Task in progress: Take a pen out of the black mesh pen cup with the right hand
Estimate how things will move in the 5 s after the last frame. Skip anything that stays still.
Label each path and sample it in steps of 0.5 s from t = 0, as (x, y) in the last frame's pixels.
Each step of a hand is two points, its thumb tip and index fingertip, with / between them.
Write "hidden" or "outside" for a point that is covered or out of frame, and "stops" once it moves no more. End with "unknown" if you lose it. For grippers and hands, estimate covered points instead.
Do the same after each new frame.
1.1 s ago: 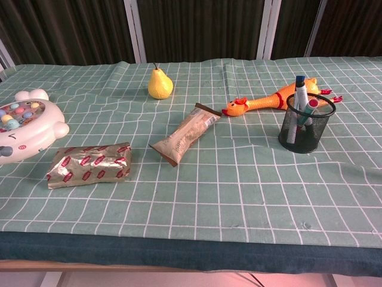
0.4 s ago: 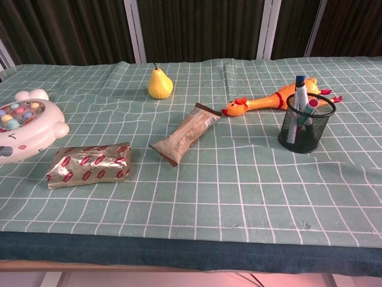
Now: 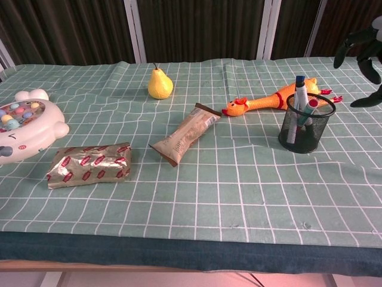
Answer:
green marker with red cap: (304, 118) (304, 118) (301, 117) (302, 117) (304, 110) (277, 76) (250, 84) (246, 108) (247, 122) (245, 129) (245, 129)
right robot hand: (352, 105)/(335, 66) (328, 114)/(320, 86) (307, 111)/(304, 97) (306, 112)/(303, 98) (309, 104)/(304, 90) (281, 69)/(278, 53) (252, 80)/(249, 65) (247, 110)/(243, 99) (255, 119)/(244, 93) (261, 112)/(241, 63) outside

